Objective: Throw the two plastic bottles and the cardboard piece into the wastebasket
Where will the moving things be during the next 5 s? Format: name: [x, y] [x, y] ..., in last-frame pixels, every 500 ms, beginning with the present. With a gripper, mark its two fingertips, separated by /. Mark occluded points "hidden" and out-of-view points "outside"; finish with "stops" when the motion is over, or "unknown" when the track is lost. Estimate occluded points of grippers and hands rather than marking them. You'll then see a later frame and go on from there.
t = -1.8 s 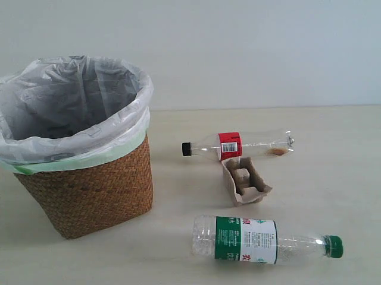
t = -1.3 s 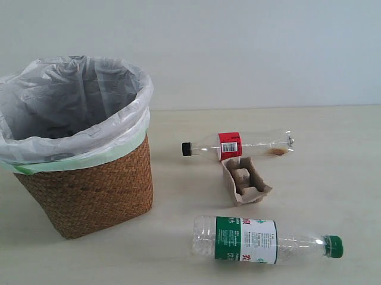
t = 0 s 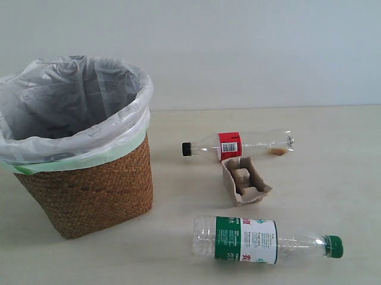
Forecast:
brown cardboard piece: [245, 180] [245, 180] [245, 180] [245, 180] [245, 180] [245, 180] [245, 180] [288, 111] [376, 70] hidden hidden
robot's right gripper: outside [366, 101]/outside [296, 192]/[357, 183] [231, 181]/[286, 165] [213, 189]/[260, 175] [218, 194]/[256, 181] [232, 188]/[246, 184] [269, 105]/[287, 99] [359, 65]/outside [68, 13]/[138, 46] [122, 73]/[187, 81]

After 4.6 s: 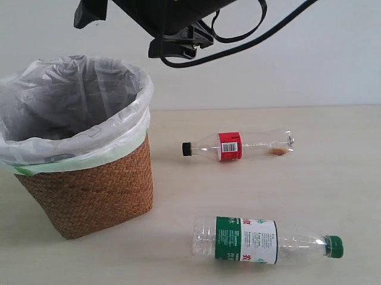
green-label plastic bottle: [266, 240] [266, 240] [266, 240] [266, 240] [267, 236] [295, 192] [310, 64] [201, 49] [133, 81] [78, 113] [52, 118]
robot's right gripper: [76, 21]/[145, 51] [148, 92]/[211, 90] [205, 181]/[250, 144] [303, 261]/[319, 201] [290, 270]/[298, 232] [321, 221]/[326, 186] [345, 88]/[359, 47] [325, 105]/[341, 66] [72, 23]/outside [107, 67]/[163, 17] [157, 89]/[209, 38]

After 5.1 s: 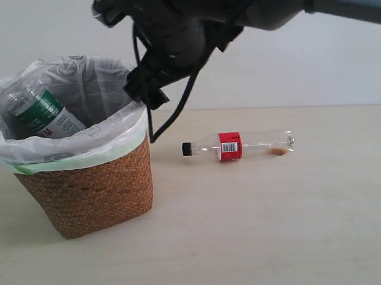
red-label plastic bottle: [239, 146] [239, 146] [239, 146] [236, 136] [236, 124] [238, 122] [236, 122] [240, 120] [248, 111] [300, 63] [308, 53]
robot's right gripper: [167, 94]/[220, 48] [240, 117]/[288, 87] [238, 154]/[257, 114] [233, 153]/[240, 112] [238, 134]/[238, 130] [243, 125]/[243, 125] [231, 133]/[259, 101] [250, 140]/[268, 121] [260, 139]/[278, 123] [302, 80]/[335, 64] [335, 59]/[373, 42]

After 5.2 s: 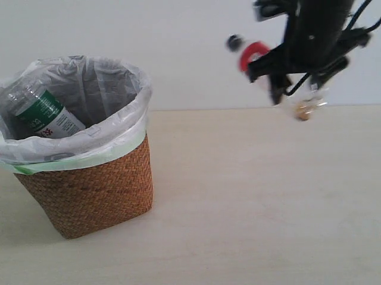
green-label plastic bottle: [52, 118] [51, 126] [49, 135] stops
red-label plastic bottle: [278, 79] [140, 96] [78, 120] [85, 137] stops
robot's right gripper: [263, 103]/[296, 93] [91, 24]/[159, 44] [184, 28]/[184, 28] [260, 7]/[261, 7] outside outside stops

